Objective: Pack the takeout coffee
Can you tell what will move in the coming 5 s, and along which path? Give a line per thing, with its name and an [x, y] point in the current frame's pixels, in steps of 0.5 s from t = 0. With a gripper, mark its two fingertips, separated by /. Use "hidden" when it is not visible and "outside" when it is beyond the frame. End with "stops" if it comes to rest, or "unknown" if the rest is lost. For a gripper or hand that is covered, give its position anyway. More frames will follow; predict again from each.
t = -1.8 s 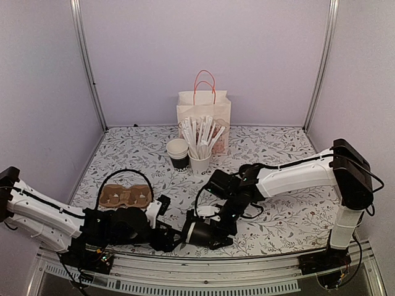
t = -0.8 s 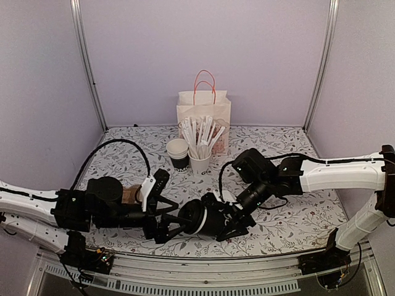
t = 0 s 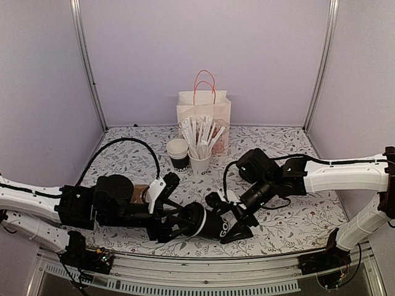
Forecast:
black lidded coffee cup: [203, 222] [202, 220] [204, 233] [203, 231] [203, 231] [203, 231] [203, 231] [201, 228] [199, 228] stops
robot's left gripper: [183, 209]/[193, 225] [187, 204]/[199, 222] [196, 216]/[205, 235] [198, 207]/[210, 236] [171, 207]/[186, 211] [184, 228]/[199, 226] [183, 240]/[201, 239] [181, 239]/[198, 237] [178, 239]/[189, 233] [166, 238]/[173, 233] [167, 223]/[177, 216]
robot's right gripper: [222, 242]/[211, 218] [241, 211]/[235, 192] [244, 212]/[236, 196] [242, 215]/[235, 200] [231, 207]/[228, 200] [221, 213]/[219, 210] [215, 212]/[214, 210] [212, 217]/[212, 215] [212, 218]/[212, 217] [211, 219]/[210, 219] [211, 219]/[210, 219]

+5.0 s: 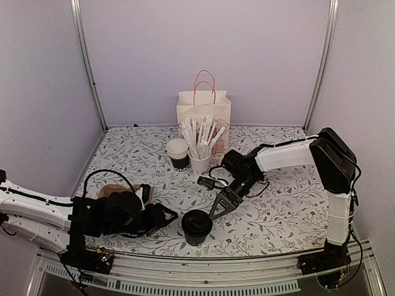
black lidded coffee cup: [197, 227] [197, 227] [197, 227] [200, 227] [203, 226] [197, 220] [191, 201] [189, 181] [191, 178] stops
robot's left gripper: [167, 222]/[177, 216] [171, 226]/[180, 220] [177, 228]/[185, 224] [182, 229]/[184, 228] [191, 231]/[192, 230] [179, 216]/[183, 215] [173, 206]/[180, 205] [158, 200]/[176, 197] [136, 195]/[151, 188] [140, 199]/[156, 194] [142, 196]/[158, 191]
robot's right gripper: [211, 219]/[210, 219] [211, 219]/[210, 219] [211, 219]/[211, 219] [208, 218]/[208, 219] [211, 215]/[211, 217] [211, 220]/[211, 219] [212, 223]/[211, 221] [214, 214]/[214, 204] [193, 195]/[198, 179] [197, 195]/[204, 178] [196, 194]/[201, 175]

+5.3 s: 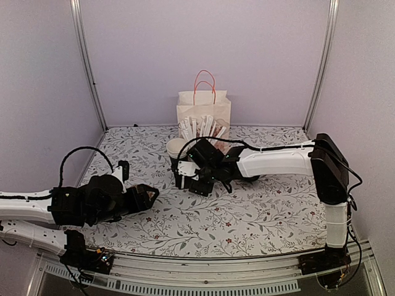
black lidded coffee cup: [192, 179] [191, 180] [191, 189] [193, 201] [192, 202] [194, 205] [196, 210] [197, 216] [202, 205] stops
robot's left gripper: [142, 196]/[158, 192] [143, 197]/[159, 192] [142, 196]/[158, 192] [142, 196]/[157, 192] [140, 200]/[156, 197] [140, 200]/[156, 198] [141, 200]/[156, 199] [149, 201]/[163, 206] [161, 188]/[171, 201] [183, 188]/[192, 206] [185, 190]/[195, 215]
robot's right gripper: [193, 189]/[199, 169] [193, 192]/[198, 172] [196, 210]/[199, 189] [198, 213]/[198, 188] [198, 215]/[196, 190] [204, 211]/[200, 184] [206, 220]/[200, 195] [205, 224]/[202, 206] [214, 222]/[207, 203] [217, 223]/[209, 202] [218, 223]/[210, 202]

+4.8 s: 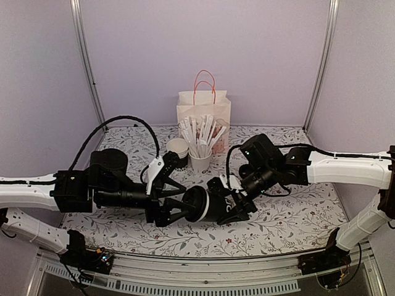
black lidded coffee cup: [205, 205] [205, 205] [203, 203] [174, 172] [118, 154] [113, 156] [109, 159] [106, 162] stops
robot's left gripper: [186, 191]/[195, 210] [187, 193]/[197, 216] [188, 197]/[196, 215] [151, 161]/[166, 169] [105, 150]/[121, 150] [94, 152]/[108, 151] [92, 154]/[113, 152] [93, 137]/[114, 136] [93, 150]/[112, 146] [94, 154]/[110, 149] [95, 155]/[111, 150]
robot's right gripper: [218, 223]/[210, 202] [218, 223]/[210, 202] [219, 225]/[209, 201] [231, 204]/[226, 176] [238, 215]/[233, 187] [238, 217]/[232, 190] [238, 217]/[232, 190] [238, 218]/[232, 191] [237, 216]/[233, 189] stops

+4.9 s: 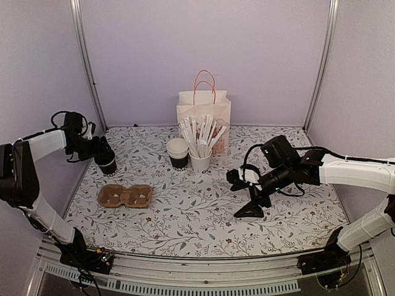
black lidded coffee cup: [106, 162] [106, 162] [107, 162] [126, 163] [146, 165] [144, 167] [146, 168] [148, 166] [150, 152] [165, 164] [188, 175]
robot's left gripper: [95, 155]/[110, 150] [95, 156]/[112, 150] [97, 156]/[112, 150] [103, 146]/[116, 140] [125, 151]/[140, 146] [138, 159]/[157, 159] [140, 165]/[158, 165] [139, 175]/[153, 176] [141, 160]/[154, 161] [165, 174]/[174, 183] [196, 180]/[205, 193]
robot's right gripper: [235, 215]/[232, 190] [235, 215]/[232, 190] [235, 215]/[232, 190] [235, 215]/[232, 190] [235, 215]/[232, 189] [235, 215]/[233, 189] [235, 215]/[232, 189] [235, 215]/[232, 190] [232, 205]/[230, 179] [227, 153]/[225, 135] [216, 164]/[212, 152]

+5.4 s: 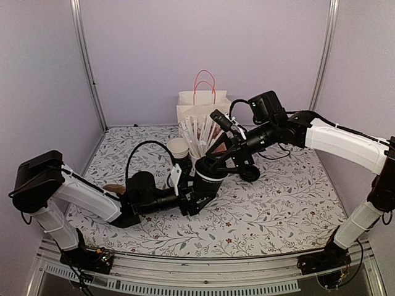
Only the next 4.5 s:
black lidded coffee cup: [209, 179] [211, 178] [211, 179] [212, 192] [212, 205] [212, 216] stops
robot's left gripper: [206, 182]/[215, 195] [209, 181]/[218, 195] [208, 181]/[218, 197] [204, 184]/[218, 201] [175, 195]/[192, 209] [185, 192]/[207, 202] [190, 196]/[210, 204] [193, 199]/[211, 204] [196, 202]/[214, 206] [198, 204]/[214, 206]
robot's right gripper: [211, 171]/[207, 156] [209, 169]/[209, 154] [208, 171]/[208, 158] [210, 179]/[211, 166] [209, 212]/[208, 195] [210, 222]/[207, 197] [237, 196]/[236, 181] [240, 215]/[239, 214] [230, 217]/[228, 217] [227, 217]/[227, 217]

